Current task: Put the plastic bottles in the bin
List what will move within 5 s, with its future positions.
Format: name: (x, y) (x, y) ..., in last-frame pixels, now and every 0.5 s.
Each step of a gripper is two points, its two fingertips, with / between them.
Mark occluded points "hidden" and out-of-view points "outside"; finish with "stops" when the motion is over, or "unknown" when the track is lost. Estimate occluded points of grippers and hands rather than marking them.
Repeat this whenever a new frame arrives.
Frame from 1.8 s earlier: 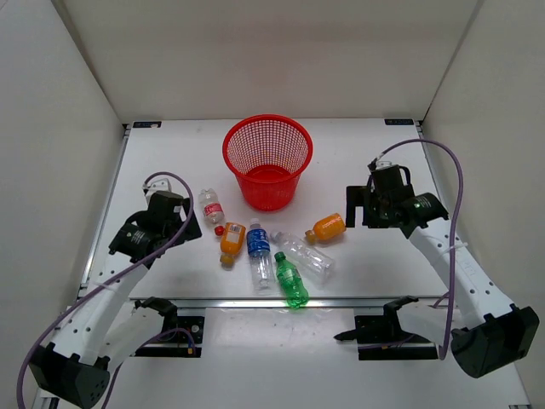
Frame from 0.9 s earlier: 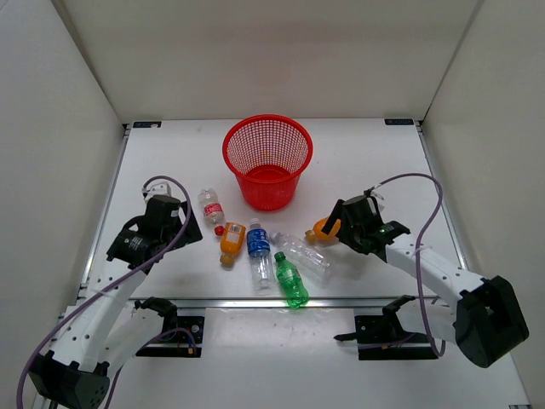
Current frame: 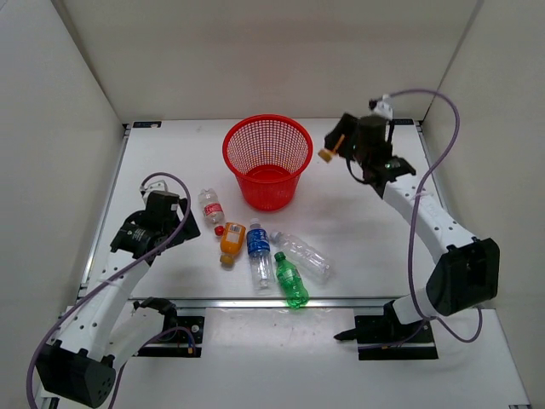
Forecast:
orange juice bottle: (336, 143) (266, 141) (265, 175) (260, 170) (262, 166) (262, 166) (262, 167) (272, 168) (276, 172) stops
clear bottle with red label: (212, 210) (212, 210) (212, 210) (209, 209) (203, 164) hidden hidden (259, 179) stops
clear unlabelled bottle: (304, 255) (304, 255) (304, 255) (304, 255) (304, 255) (304, 255) (303, 254) (302, 250) (311, 228) (302, 150) (282, 140)
robot's left gripper: (164, 240)/(193, 229) (170, 231)/(198, 219) (184, 225)/(210, 213) (196, 215)/(219, 203) (185, 189)/(202, 179) (223, 104)/(244, 96) (235, 129)/(264, 122) (175, 223)/(203, 213) (173, 247)/(201, 235) (183, 236)/(210, 226) (179, 245)/(206, 236)
robot's right gripper: (327, 138)/(346, 145) (259, 141)/(277, 135) (278, 138)/(309, 131) (369, 201)/(400, 211) (362, 221)/(392, 228) (343, 233)/(372, 229) (317, 246)/(341, 230) (302, 257)/(320, 240) (312, 245)/(320, 240) (347, 163)/(363, 160) (270, 153)/(292, 143)

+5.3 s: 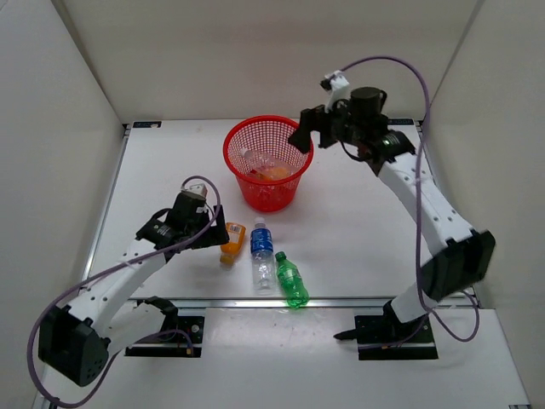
orange juice bottle with barcode label: (232, 242) (228, 239) (227, 197) (244, 143) (259, 167) (257, 179) stops
green bottle: (290, 280) (290, 280) (290, 280) (290, 280) (293, 280) (300, 280) (320, 241) (319, 148) (269, 156) (250, 165) (251, 161)
clear bottle with blue label: (262, 254) (262, 254) (262, 254) (262, 254) (262, 254) (262, 254) (262, 254) (262, 254) (262, 254) (262, 254) (269, 229)
robot's left gripper: (200, 241)/(227, 237) (218, 237)/(243, 238) (202, 189)/(224, 186) (251, 129)/(277, 126) (221, 150)/(251, 146) (185, 238)/(212, 230) (190, 243)/(217, 234) (200, 248)/(226, 240) (206, 250)/(232, 243) (243, 246)/(270, 246) (258, 249)/(278, 252)
robot's right gripper: (289, 139)/(315, 127) (355, 204)/(384, 207) (337, 232)/(364, 231) (320, 250)/(345, 244) (294, 271)/(316, 254) (285, 277)/(303, 261) (307, 250)/(323, 242) (286, 119)/(304, 105) (257, 153)/(279, 133) (337, 183)/(367, 177) (354, 212)/(385, 212)

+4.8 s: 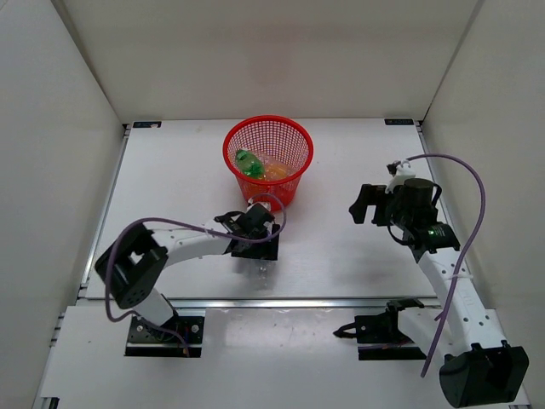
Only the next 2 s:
green bottle: (250, 165) (251, 154) (256, 160) stops
clear bottle with blue label: (264, 250) (276, 199) (280, 130) (286, 137) (290, 144)
robot's left gripper: (250, 254)/(275, 257) (265, 210)/(287, 214) (271, 133)/(294, 132) (256, 142)/(285, 141) (160, 237)/(188, 224)
robot's right gripper: (350, 208)/(380, 207) (369, 221)/(400, 227) (366, 223)/(396, 230) stops

